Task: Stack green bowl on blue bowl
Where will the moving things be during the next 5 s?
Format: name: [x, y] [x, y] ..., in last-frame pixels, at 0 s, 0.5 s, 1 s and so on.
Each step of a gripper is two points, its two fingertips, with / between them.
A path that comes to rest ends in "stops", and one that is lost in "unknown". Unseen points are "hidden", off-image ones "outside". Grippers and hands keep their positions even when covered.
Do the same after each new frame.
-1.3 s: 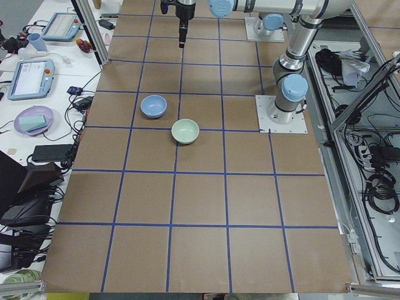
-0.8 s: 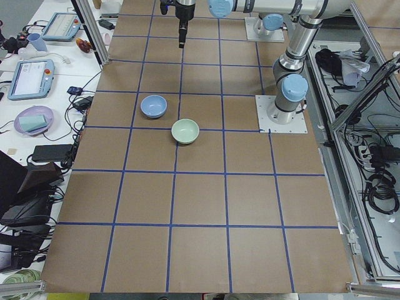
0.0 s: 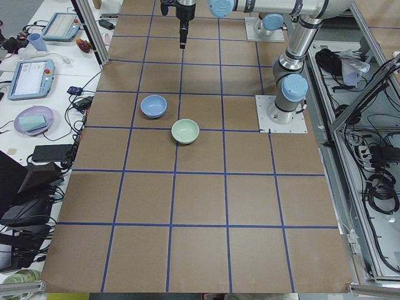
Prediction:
robot's left gripper: [182, 49]/[183, 37] [182, 49]/[183, 37] [182, 51]/[183, 39] [178, 72]/[179, 58] [177, 100]/[179, 84] [180, 127]/[181, 111] [182, 147]/[182, 132] [185, 153]/[185, 137] [186, 152]/[187, 138] [184, 148]/[185, 138] [184, 146]/[185, 141]

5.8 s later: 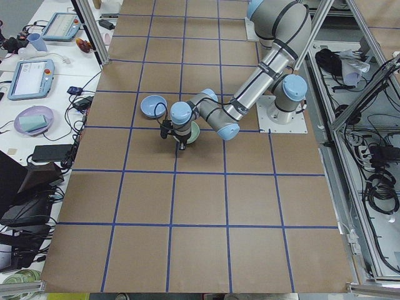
green bowl: [186, 132] [184, 130] [178, 122] [169, 110] [162, 102] [157, 98] [154, 100] [152, 102] [152, 103] stops
robot's left gripper: [184, 146]/[185, 144] [183, 145]/[183, 144] [178, 137]/[178, 136] [168, 124]/[168, 123] [163, 113]/[163, 112] [157, 112]/[157, 111] [153, 113]/[153, 112] [152, 113]/[152, 111] [152, 114]/[152, 113] [152, 116]/[152, 111] [151, 113]/[151, 104]

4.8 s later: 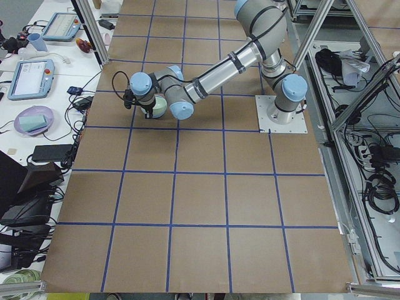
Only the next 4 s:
robot's left gripper: [151, 116]/[152, 107] [153, 99]/[154, 90] [162, 64]/[164, 54] [177, 44]/[179, 34] [182, 46]/[184, 33] stops

